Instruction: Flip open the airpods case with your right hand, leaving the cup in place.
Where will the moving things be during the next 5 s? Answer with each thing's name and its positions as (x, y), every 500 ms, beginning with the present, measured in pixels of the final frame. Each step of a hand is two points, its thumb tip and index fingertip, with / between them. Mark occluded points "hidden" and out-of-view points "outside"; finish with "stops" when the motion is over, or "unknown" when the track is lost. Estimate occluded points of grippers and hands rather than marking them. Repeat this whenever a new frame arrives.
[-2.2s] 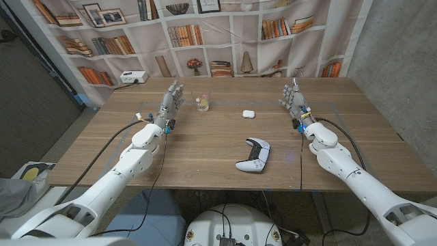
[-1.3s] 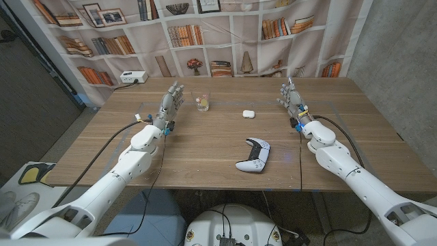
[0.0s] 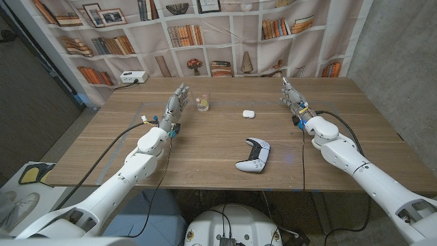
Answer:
right robot hand: (283, 77)/(284, 85) (279, 79)/(283, 86) (275, 80)/(282, 86) (272, 81)/(281, 87) (270, 82)/(280, 87) (267, 83)/(279, 87) (264, 84)/(278, 87) (262, 84)/(277, 87) (258, 84)/(276, 86) (255, 85)/(274, 86) (251, 86)/(271, 86)

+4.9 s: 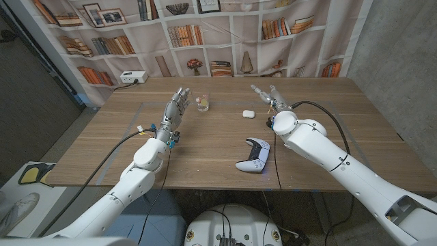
right robot hand: (252, 85)/(272, 86) (248, 88)/(269, 87) (245, 89)/(268, 86) (244, 91)/(267, 86) (242, 92)/(266, 85) (241, 92)/(264, 85) (240, 92)/(262, 84) (238, 94)/(260, 84) (237, 95)/(259, 83) (236, 97)/(258, 85) (236, 99)/(257, 87)

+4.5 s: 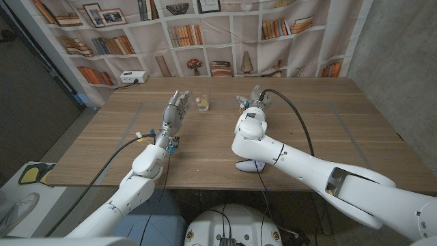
right robot hand: (236, 97)/(258, 85) (236, 99)/(257, 87) (235, 100)/(256, 89) (234, 102)/(255, 91) (233, 104)/(253, 93) (233, 105)/(252, 95) (233, 106)/(251, 96) (233, 107)/(250, 97) (234, 108)/(249, 98) (235, 109)/(249, 101) (236, 111)/(249, 103)

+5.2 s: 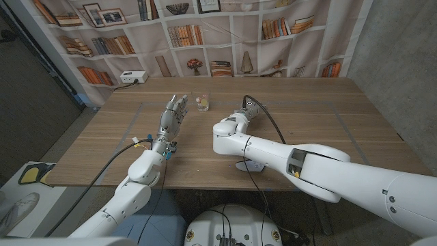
left robot hand: (175, 95)/(186, 96) (175, 95)/(186, 96) (175, 95)/(187, 95) (176, 94)/(187, 95) (176, 95)/(187, 95) (177, 95)/(188, 96) (177, 95)/(188, 95) (179, 94)/(190, 94) (182, 92)/(192, 93) (184, 91)/(195, 92) (191, 90)/(195, 87)
right robot hand: (236, 112)/(249, 105) (237, 113)/(249, 106) (238, 114)/(249, 107) (239, 115)/(249, 108) (240, 115)/(250, 109) (241, 115)/(250, 109) (242, 115)/(250, 108) (242, 110)/(251, 101) (241, 104)/(251, 93) (240, 98)/(251, 85) (239, 90)/(251, 80)

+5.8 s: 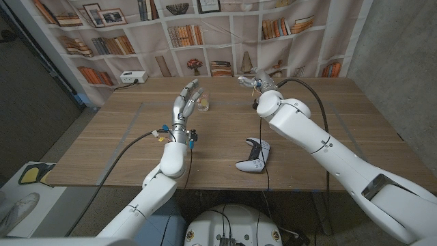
white AirPods case: (244, 81) (244, 77) (244, 77) (244, 76) (242, 74) (240, 72) (242, 71) stops
left robot hand: (202, 89)/(197, 80) (207, 84)/(198, 74) (211, 79)/(200, 70) (214, 79)/(202, 69) (219, 78)/(206, 66) (226, 74)/(213, 63) (227, 74)/(216, 63) (231, 75)/(221, 64) (238, 79)/(225, 66) stops
right robot hand: (239, 79)/(251, 72) (240, 75)/(253, 69) (239, 73)/(252, 67) (239, 71)/(251, 66) (237, 69)/(250, 64) (236, 67)/(249, 61) (238, 66)/(251, 61) stops

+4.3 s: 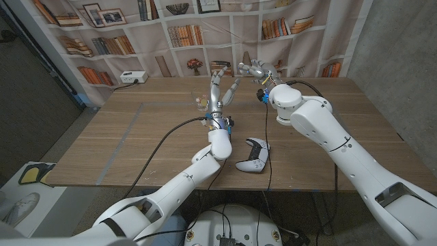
left robot hand: (238, 79)/(226, 67) (241, 79)/(227, 66) (242, 79)/(229, 66) (242, 79)/(232, 68) (243, 79)/(232, 68) (245, 79)/(234, 68) (246, 79)/(235, 69) (247, 79)/(237, 69) stops

